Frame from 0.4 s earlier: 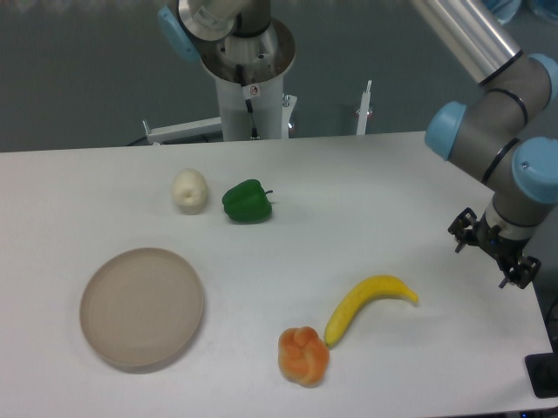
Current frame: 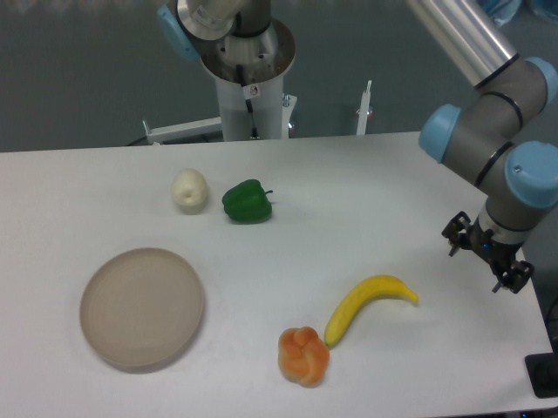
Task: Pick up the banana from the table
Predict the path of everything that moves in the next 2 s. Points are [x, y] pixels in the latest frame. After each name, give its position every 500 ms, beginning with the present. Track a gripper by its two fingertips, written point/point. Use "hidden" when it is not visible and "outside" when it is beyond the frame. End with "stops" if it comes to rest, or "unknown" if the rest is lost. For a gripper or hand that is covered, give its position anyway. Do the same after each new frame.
robot gripper: [451, 254]/[494, 291] [399, 269]/[439, 307] [360, 289]/[401, 325] [331, 299]/[368, 328] [342, 309]/[362, 324]

